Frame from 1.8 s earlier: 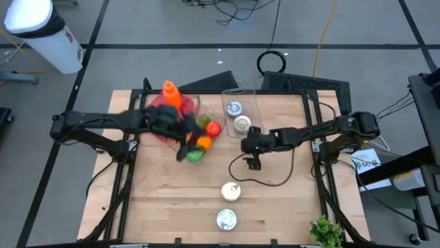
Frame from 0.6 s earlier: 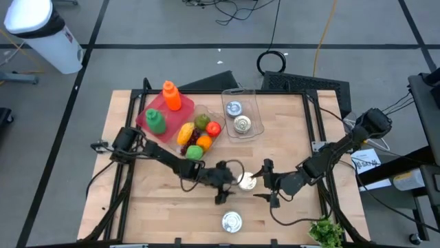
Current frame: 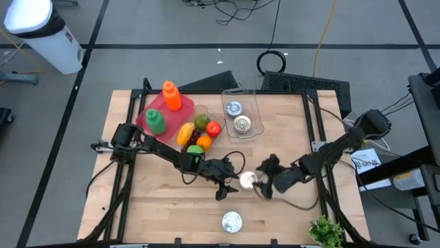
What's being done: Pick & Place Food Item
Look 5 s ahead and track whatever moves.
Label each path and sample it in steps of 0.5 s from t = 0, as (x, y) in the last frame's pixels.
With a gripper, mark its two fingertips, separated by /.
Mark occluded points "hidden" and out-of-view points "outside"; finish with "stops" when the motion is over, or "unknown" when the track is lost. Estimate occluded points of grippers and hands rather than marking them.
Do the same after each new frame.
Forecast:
blue-labelled can with gold lid: (248, 180) (247, 180) (246, 180) (246, 180) (249, 179) (258, 174) (256, 173) (254, 174) (254, 174) (255, 171) (255, 163)
robot's right gripper: (251, 184)/(255, 171) (257, 177)/(263, 167) (256, 177)/(262, 166) (256, 176)/(262, 167) (255, 175)/(263, 165) (264, 169)/(273, 160) (264, 169)/(271, 158) (259, 184)/(262, 170) (259, 195)/(259, 182) (255, 200)/(251, 186) (248, 191)/(246, 175)

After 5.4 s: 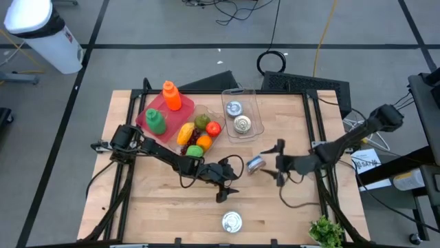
blue-labelled can with gold lid: (255, 164) (251, 167) (252, 166) (252, 165) (252, 162) (251, 157) (243, 125) (233, 107) (229, 112) (229, 109) (230, 107)
robot's left gripper: (238, 178)/(238, 192) (238, 175)/(239, 188) (237, 176)/(237, 190) (240, 168)/(241, 182) (244, 158)/(247, 172) (248, 157)/(250, 171) (230, 132)/(234, 148) (223, 126)/(228, 141) stops
robot's right gripper: (259, 169)/(259, 155) (258, 168)/(257, 155) (251, 173)/(247, 159) (250, 168)/(249, 160) (250, 169)/(249, 161) (249, 165)/(248, 157) (240, 130)/(242, 122) (230, 104)/(233, 101) (226, 109)/(230, 105) (224, 109)/(230, 100) (231, 106)/(239, 95)

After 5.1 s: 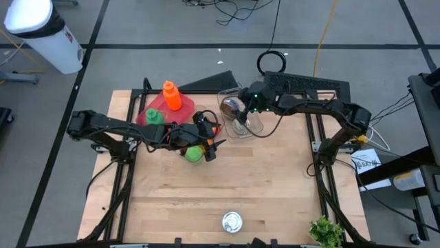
robot's right gripper: (230, 109)/(238, 98) (232, 107)/(239, 98) (233, 106)/(237, 97) (231, 112)/(232, 102) (232, 110)/(234, 105) (230, 114)/(233, 111) (228, 116)/(234, 109) (230, 109)/(237, 102) (232, 112)/(232, 112) (227, 113)/(228, 110) (230, 137)/(227, 129)

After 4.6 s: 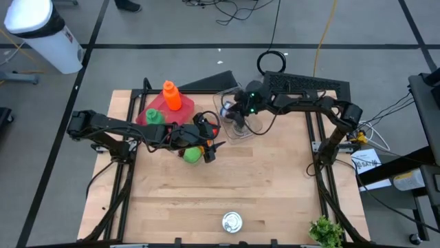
pale-labelled can with silver lid: (232, 222) (232, 222) (232, 222) (232, 221) (234, 208) (236, 192) (238, 181) (240, 180) (240, 179) (238, 179) (235, 179)
robot's left gripper: (221, 127)/(226, 141) (221, 132)/(225, 147) (228, 189)/(224, 203) (232, 201)/(228, 215) (234, 179)/(234, 192) (232, 166)/(235, 179) (228, 165)/(231, 177) (229, 164)/(233, 176) stops
robot's right gripper: (225, 115)/(227, 110) (234, 148)/(229, 140) (245, 182)/(238, 170) (247, 195)/(242, 181) (251, 193)/(250, 178) (258, 202)/(254, 189) (248, 198)/(246, 186) (243, 189)/(245, 177) (245, 186)/(249, 176) (237, 191)/(240, 182) (237, 193)/(240, 182)

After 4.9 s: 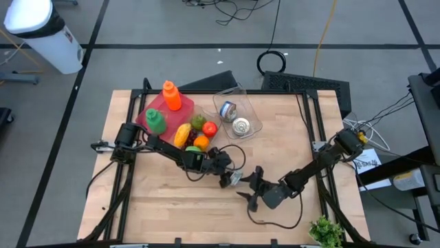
pale-labelled can with silver lid: (235, 178) (235, 180) (235, 184) (236, 189) (236, 190) (236, 190) (236, 190) (236, 192) (236, 189) (239, 157) (239, 119)
robot's left gripper: (229, 161)/(234, 173) (230, 166)/(233, 178) (232, 173)/(233, 185) (233, 171)/(234, 183) (233, 159)/(237, 169) (237, 160)/(238, 173) (235, 164)/(236, 177) (235, 164)/(236, 177) (235, 164)/(236, 177) (230, 158)/(229, 173) (224, 157)/(224, 173)
robot's right gripper: (236, 192)/(239, 181) (243, 180)/(245, 168) (238, 181)/(235, 170) (241, 188)/(236, 178) (244, 193)/(239, 183) (241, 190)/(236, 179) (243, 191)/(234, 179) (239, 194)/(231, 184) (238, 195)/(233, 190) (234, 153)/(233, 148) (240, 120)/(239, 115)

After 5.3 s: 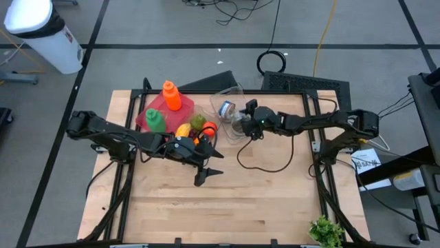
robot's left gripper: (224, 157)/(223, 172) (224, 155)/(223, 170) (187, 134)/(186, 150) (179, 136)/(178, 149) (175, 136)/(175, 149) (172, 130)/(175, 143) stops
robot's right gripper: (240, 123)/(238, 114) (237, 123)/(238, 110) (257, 124)/(267, 110) (269, 154)/(269, 140) (280, 153)/(279, 138) (277, 155)/(276, 142) stops

